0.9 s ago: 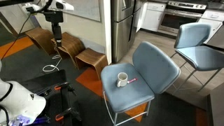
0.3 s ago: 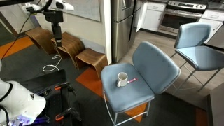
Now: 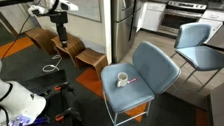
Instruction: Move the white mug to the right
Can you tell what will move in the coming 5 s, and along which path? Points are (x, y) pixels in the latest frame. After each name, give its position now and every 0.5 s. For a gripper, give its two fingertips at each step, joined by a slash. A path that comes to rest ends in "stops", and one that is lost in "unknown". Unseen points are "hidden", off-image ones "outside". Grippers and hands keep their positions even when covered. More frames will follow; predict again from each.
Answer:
white mug: (122, 80) (122, 80) (122, 80) (122, 80) (122, 80) (122, 80) (122, 81) (121, 83) (121, 86) (121, 90) (121, 91)
gripper: (66, 47)/(62, 41) (95, 59)/(89, 52) (117, 67)/(111, 60) (124, 76)/(119, 68) (126, 81)/(123, 72) (125, 84)/(122, 76) (124, 82)/(123, 79) (124, 83)/(123, 82) (122, 90)/(122, 89) stops

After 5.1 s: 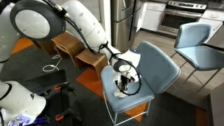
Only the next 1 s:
gripper: (122, 92)/(122, 91) (125, 93)/(125, 92) (126, 93)/(125, 88)

